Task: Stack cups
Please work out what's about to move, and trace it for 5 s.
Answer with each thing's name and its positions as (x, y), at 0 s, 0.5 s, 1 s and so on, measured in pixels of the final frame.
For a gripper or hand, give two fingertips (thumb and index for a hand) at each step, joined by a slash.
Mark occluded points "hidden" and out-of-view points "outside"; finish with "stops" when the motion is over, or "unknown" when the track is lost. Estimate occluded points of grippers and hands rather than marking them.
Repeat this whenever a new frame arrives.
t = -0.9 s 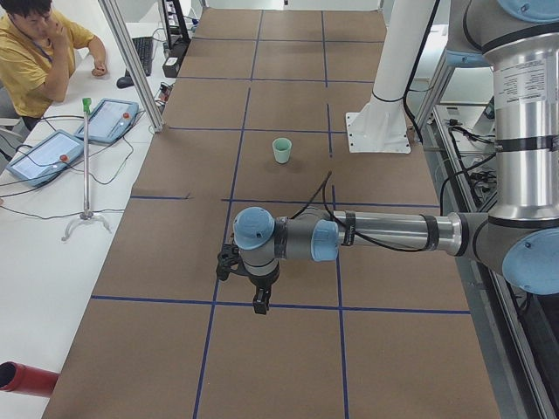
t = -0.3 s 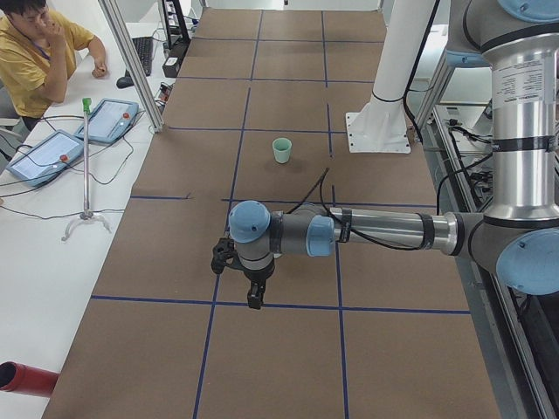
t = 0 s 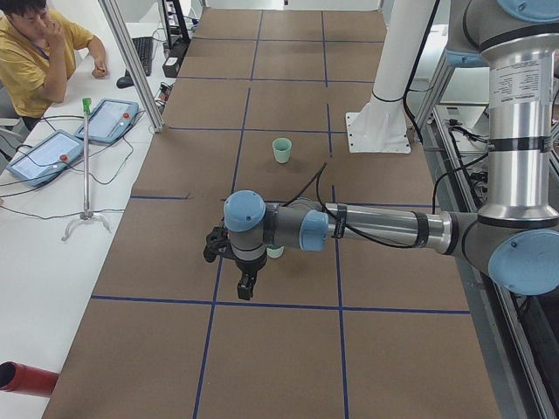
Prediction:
light green cup: (274, 245) (274, 245) (274, 245) (274, 245) (274, 245) (268, 222) (263, 197) (266, 155) (271, 134) (276, 137) (279, 142)
black robot gripper: (245, 299)/(248, 292) (246, 279)/(248, 272) (253, 265)/(254, 259) (262, 262)/(263, 257) (271, 259)/(272, 254) (268, 233)/(268, 229) (265, 205)/(265, 201) (270, 159)/(269, 156) (275, 136)/(274, 134) (281, 138)/(280, 136) (284, 141)/(282, 140)
hand on the left: (45, 38)/(40, 20) (45, 37)/(41, 19) (45, 36)/(43, 21) (48, 35)/(49, 23) (51, 33)/(55, 24) (66, 45)/(72, 39) (81, 57)/(89, 53) (92, 66)/(101, 66) (76, 59)/(80, 57) (34, 36)/(31, 28) (17, 33)/(14, 24)
hand on the right: (93, 71)/(96, 75) (93, 71)/(96, 75) (93, 71)/(96, 75) (93, 71)/(96, 75) (93, 71)/(96, 75) (93, 71)/(96, 75) (94, 71)/(96, 75) (95, 68)/(100, 73) (79, 53)/(80, 57) (47, 27)/(38, 28) (30, 23)/(22, 20)

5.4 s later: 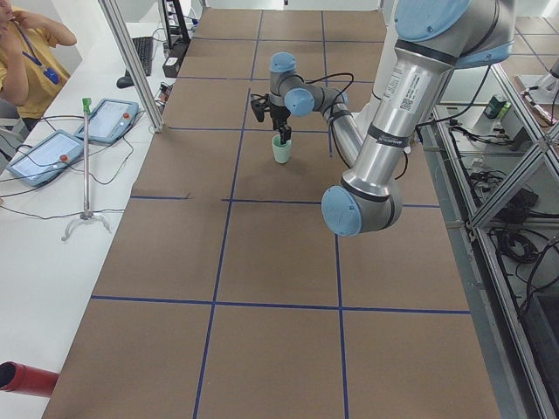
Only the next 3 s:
black robot gripper: (286, 143)/(283, 142) (273, 159)/(272, 154) (269, 220)/(269, 214) (265, 285)/(268, 278) (265, 318)/(268, 311) (267, 320)/(270, 313) (269, 323)/(271, 315)
hand on the left: (4, 31)/(2, 20) (4, 15)/(8, 4) (12, 22)/(14, 12) (20, 32)/(21, 23) (38, 43)/(39, 37) (64, 55)/(69, 53) (90, 68)/(99, 69)
hand on the right: (17, 19)/(10, 15) (17, 10)/(11, 6) (21, 15)/(14, 12) (24, 21)/(18, 20) (39, 32)/(34, 32) (64, 47)/(64, 50) (90, 62)/(93, 68)

